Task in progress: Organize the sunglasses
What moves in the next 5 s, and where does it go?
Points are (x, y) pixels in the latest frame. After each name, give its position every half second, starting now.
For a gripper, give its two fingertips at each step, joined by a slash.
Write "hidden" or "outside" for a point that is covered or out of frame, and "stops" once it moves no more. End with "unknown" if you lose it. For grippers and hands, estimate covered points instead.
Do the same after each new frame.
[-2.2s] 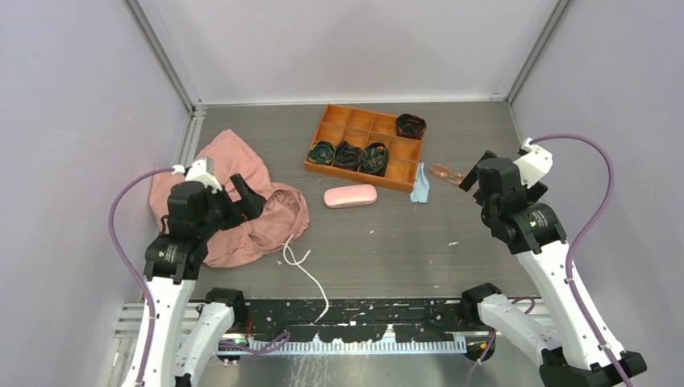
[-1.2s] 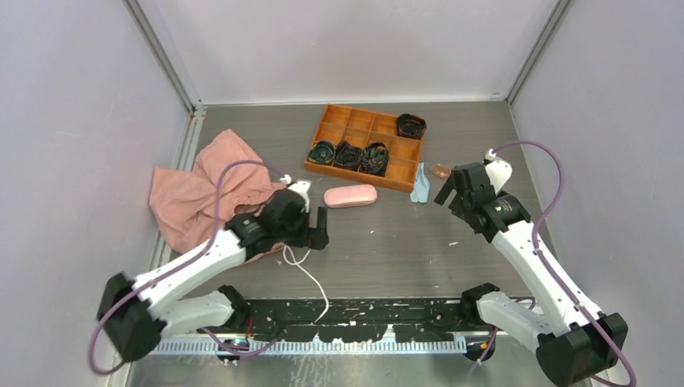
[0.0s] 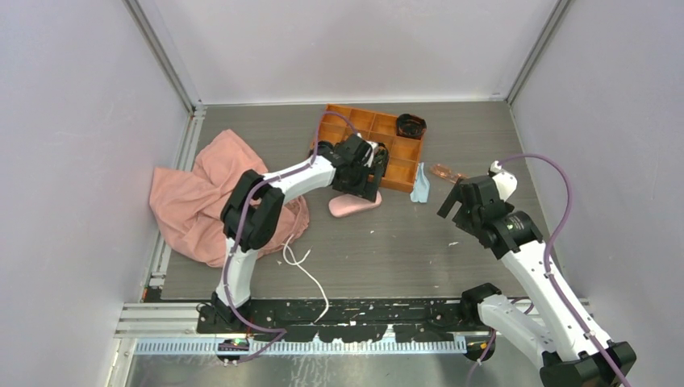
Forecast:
pink glasses case: (355, 203) (360, 231) (360, 231) (356, 228) (352, 225) (354, 223) (354, 224) (351, 216) (348, 197) (345, 195) (339, 195)
robot's left gripper: (352, 194)/(376, 201) (355, 213)/(377, 222) (305, 200)/(329, 192) (289, 216)/(314, 208) (279, 218)/(306, 210) (280, 222)/(307, 213) (281, 226)/(308, 215) (286, 223)/(313, 213) (306, 207)/(323, 196) (328, 199)/(330, 183) (330, 193)/(328, 178)
robot's right gripper: (446, 209)/(476, 225) (427, 210)/(456, 224) (366, 219)/(393, 234) (342, 218)/(368, 231) (335, 226)/(364, 225) (348, 240)/(370, 234) (347, 237)/(366, 232) (342, 230)/(361, 227) (344, 207)/(354, 216) (343, 202)/(347, 213) (343, 202)/(345, 213)

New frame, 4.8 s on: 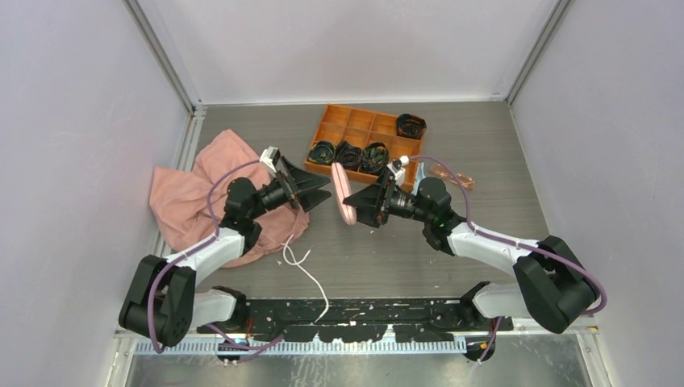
pink glasses case: (343, 193) (333, 198) (332, 197) (331, 195) (330, 193) (328, 189) (329, 184) (328, 183) (327, 182) (327, 184) (329, 188)
robot's left gripper: (330, 193)/(329, 178) (331, 193)/(329, 179) (330, 195)/(328, 182) (330, 193)/(328, 183) (327, 190)/(325, 180) (324, 187)/(321, 177) (323, 184)/(320, 176) (323, 187)/(320, 178) (319, 184)/(316, 177) (316, 186)/(315, 181) (318, 191)/(317, 186)
robot's right gripper: (344, 201)/(346, 212) (336, 208)/(337, 218) (334, 206)/(335, 217) (333, 205)/(333, 216) (333, 198)/(330, 211) (339, 188)/(332, 205) (343, 184)/(334, 201) stops

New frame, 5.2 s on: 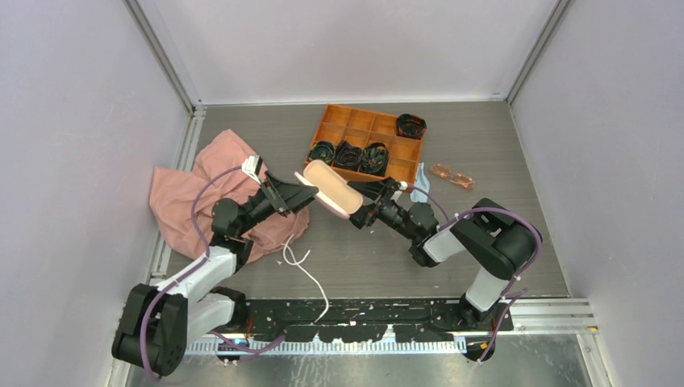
pink glasses case: (329, 189) (334, 196) (337, 199) (353, 209) (352, 214) (346, 217) (349, 217) stops
light blue cleaning cloth: (420, 185) (420, 185) (420, 185) (420, 185) (420, 185) (420, 185) (420, 185) (421, 185) (426, 197) (434, 221) (433, 222)
robot's left gripper: (319, 192)/(317, 188) (322, 197)/(319, 195) (324, 200)/(326, 197) (342, 208)/(349, 200) (350, 217)/(359, 207) (318, 182)/(344, 180) (339, 225)/(369, 232) (325, 239)/(356, 243) (326, 239)/(357, 243) (341, 236)/(371, 243) (355, 236)/(385, 243)
robot's right gripper: (347, 183)/(337, 202) (348, 184)/(339, 207) (391, 171)/(391, 197) (428, 194)/(450, 215) (435, 204)/(460, 224) (438, 203)/(468, 219) (426, 194)/(445, 206) (420, 196)/(430, 203) (433, 208)/(433, 208) (442, 238)/(455, 251) (434, 233)/(443, 240)

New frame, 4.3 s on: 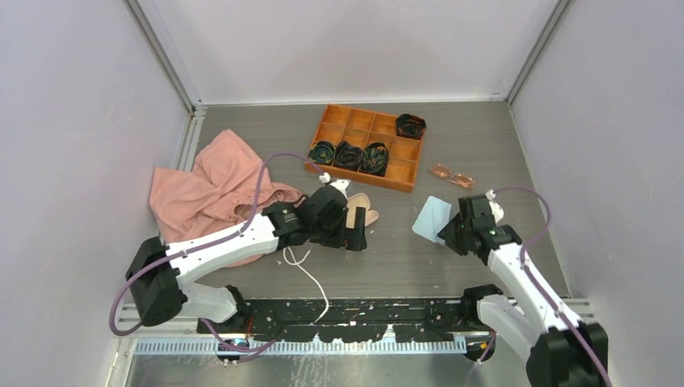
light blue cleaning cloth: (434, 220) (433, 222) (432, 223) (432, 224) (432, 224) (432, 224) (419, 233) (408, 237) stops
robot's left gripper: (336, 239)/(366, 245) (352, 235)/(382, 243) (347, 234)/(378, 241) (336, 235)/(367, 241) (336, 236)/(367, 243) (337, 237)/(368, 244) (332, 234)/(364, 240) (327, 237)/(358, 240) (366, 256)/(392, 261) (384, 252)/(399, 254) (388, 249)/(398, 250)
robot's right gripper: (439, 234)/(447, 242) (441, 233)/(452, 241) (410, 227)/(420, 230) (412, 223)/(414, 223) (415, 226)/(423, 229) (416, 226)/(416, 227) (406, 234)/(406, 234) (391, 238)/(402, 240) (432, 243)/(443, 248) (440, 245)/(451, 251) (441, 243)/(452, 249)

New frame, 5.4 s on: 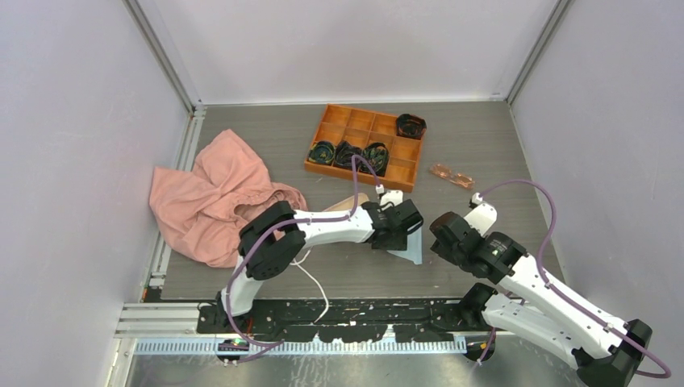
pink glasses case: (348, 214) (348, 214) hidden (340, 200) stops
light blue cleaning cloth: (405, 237) (405, 237) (405, 237) (405, 237) (405, 237) (407, 238) (406, 240) (396, 251) stops
robot's left gripper: (385, 245)/(400, 246) (365, 241)/(379, 242) (333, 229)/(347, 229) (357, 249)/(375, 252) (382, 248)/(399, 248) (390, 250)/(399, 249) (393, 250)/(394, 250) (381, 263)/(382, 263) stops
robot's right gripper: (436, 243)/(447, 249) (432, 241)/(443, 246) (429, 239)/(439, 245) (428, 240)/(439, 245) (433, 239)/(444, 245) (434, 240)/(445, 246) (423, 248)/(433, 253) (398, 258)/(407, 261) (389, 258)/(395, 262) (417, 249)/(423, 253) (405, 267)/(411, 269)

